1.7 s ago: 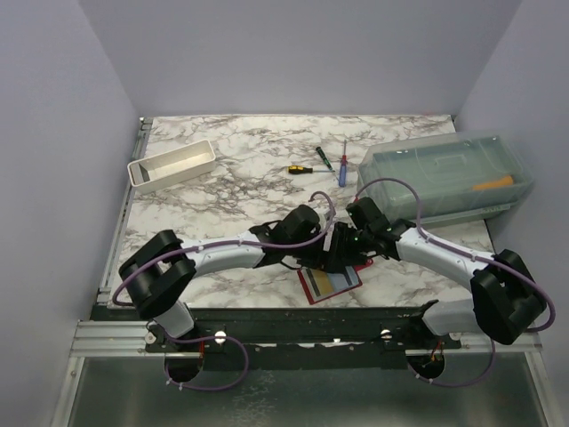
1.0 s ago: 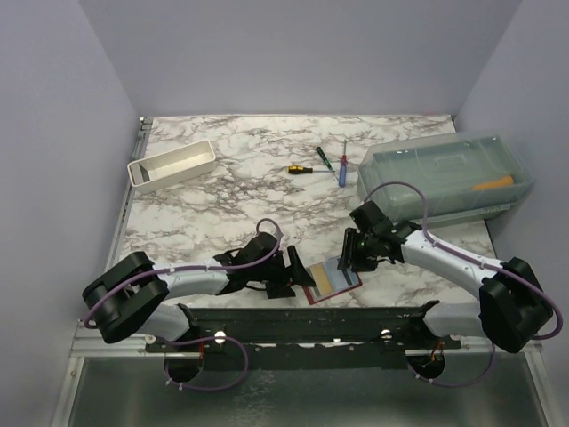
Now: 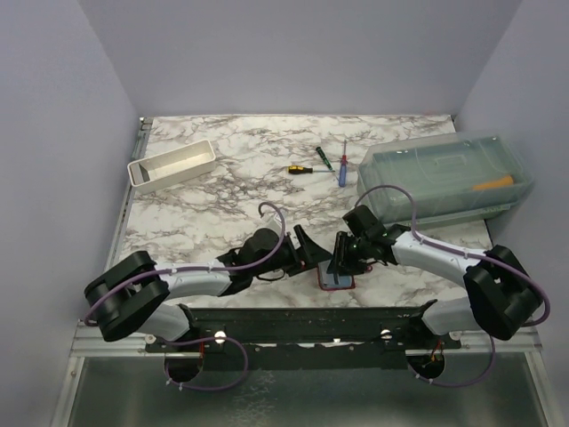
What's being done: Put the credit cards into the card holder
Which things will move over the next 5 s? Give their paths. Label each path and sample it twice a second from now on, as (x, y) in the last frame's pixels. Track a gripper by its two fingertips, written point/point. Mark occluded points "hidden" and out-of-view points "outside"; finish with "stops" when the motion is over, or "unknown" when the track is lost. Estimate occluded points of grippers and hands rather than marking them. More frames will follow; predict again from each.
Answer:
red card holder: (336, 274) (333, 274) (328, 273) (314, 271) (294, 269) stops
robot's left gripper: (318, 264)/(332, 255) (349, 259)/(360, 252) (347, 271)/(356, 266) (321, 270)/(329, 264) (306, 267)/(317, 258) (308, 254)/(317, 248) (296, 270)/(298, 269) (294, 275)/(294, 275) stops
robot's right gripper: (328, 270)/(338, 273) (355, 265)/(370, 271) (371, 262)/(385, 271) (346, 267)/(362, 271) (321, 260)/(333, 263) (322, 270)/(332, 272) (324, 273)/(329, 274) (324, 272)/(326, 272) (319, 267)/(319, 267) (315, 265)/(319, 265) (322, 270)/(326, 271)

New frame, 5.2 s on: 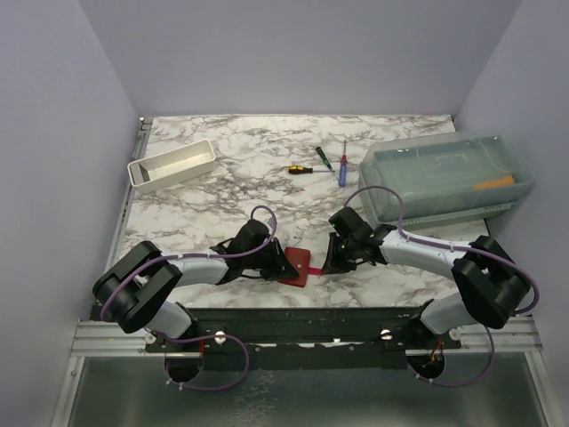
robot's right gripper: (323, 271)/(325, 271) (314, 264)/(314, 264) (306, 262)/(306, 262) (301, 264)/(301, 264) (301, 264)/(301, 264) (297, 265)/(299, 265) (296, 266)/(301, 267) (299, 267)/(299, 267) (301, 263)/(301, 263) (301, 259)/(301, 259) (298, 260)/(298, 260)

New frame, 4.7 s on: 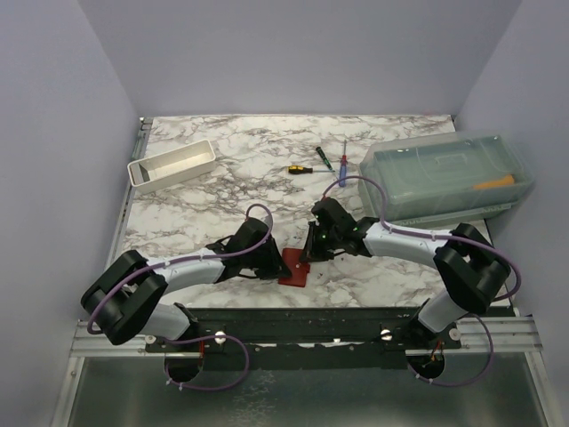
robot's right gripper: (300, 260)/(300, 260) (297, 260)/(297, 260) (298, 262)/(298, 262) (296, 259)/(300, 259) (302, 267)/(312, 266) (311, 263)/(321, 263) (313, 262)/(316, 262) (313, 263)/(316, 263) (311, 264)/(311, 264) (300, 265)/(300, 265) (299, 264)/(300, 264)

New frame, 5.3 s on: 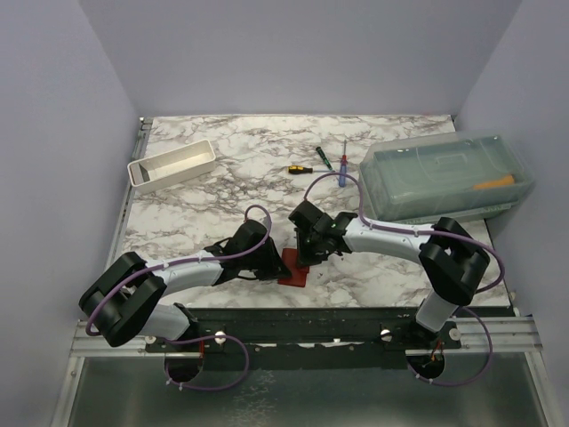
robot's left gripper: (291, 274)/(291, 274) (291, 274)/(291, 274) (290, 275)/(291, 275) (290, 275)/(290, 275) (290, 275)/(290, 275) (290, 275)/(290, 275) (290, 276)/(290, 276) (280, 271)/(291, 267) stops

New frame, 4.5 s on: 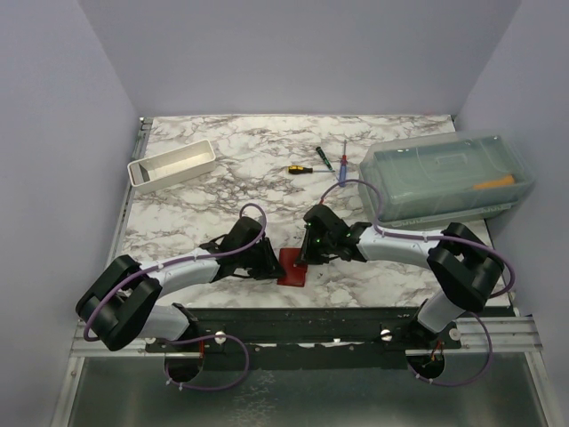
red card holder: (292, 267) (292, 267) (292, 267) (294, 269) (308, 280) (319, 289) (319, 289) (319, 289) (317, 272) (314, 232) (309, 195)
robot's left gripper: (282, 275)/(285, 274) (283, 275)/(285, 274) (283, 275)/(284, 274) (282, 274)/(283, 273) (275, 270)/(282, 267) (271, 282)/(285, 277) (271, 274)/(286, 268) (269, 265)/(286, 260) (266, 264)/(282, 260) (259, 260)/(275, 256) (254, 251)/(272, 247)
robot's right gripper: (296, 262)/(296, 262) (292, 260)/(292, 260) (294, 260)/(294, 260) (294, 263)/(294, 263) (289, 261)/(289, 261) (302, 280)/(326, 279) (314, 282)/(347, 289) (314, 281)/(344, 293) (307, 272)/(332, 282) (310, 228)/(326, 233) (293, 181)/(321, 180)

